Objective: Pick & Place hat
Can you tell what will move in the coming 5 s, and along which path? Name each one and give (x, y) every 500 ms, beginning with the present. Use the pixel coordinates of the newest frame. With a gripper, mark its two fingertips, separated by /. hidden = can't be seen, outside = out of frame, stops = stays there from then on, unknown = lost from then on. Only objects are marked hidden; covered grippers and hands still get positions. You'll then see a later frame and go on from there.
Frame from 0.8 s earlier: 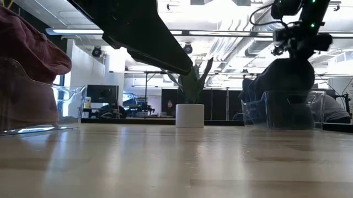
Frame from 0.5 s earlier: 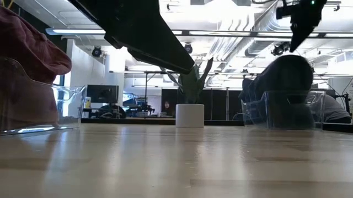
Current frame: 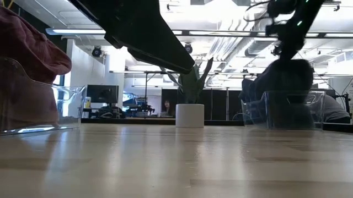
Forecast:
robot's left gripper: (189, 59)/(191, 52) (190, 58)/(192, 51) (193, 41)/(195, 31) (161, 9)/(161, 9) (114, 20)/(114, 20) (91, 29)/(91, 29) (90, 37)/(90, 37) (88, 41)/(88, 41) stops
robot's right gripper: (280, 68)/(280, 68) (271, 72)/(272, 72) (274, 44)/(273, 44) (304, 18)/(304, 18) (303, 20)/(303, 20) (295, 25)/(295, 25) (296, 24)/(296, 24) (297, 23)/(297, 23) (298, 23)/(297, 23) (294, 27)/(294, 28) (295, 33)/(295, 33)

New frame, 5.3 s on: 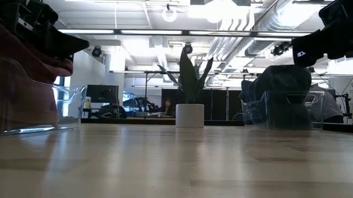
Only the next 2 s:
robot's right gripper: (294, 42)/(294, 42) (282, 45)/(282, 45) stops

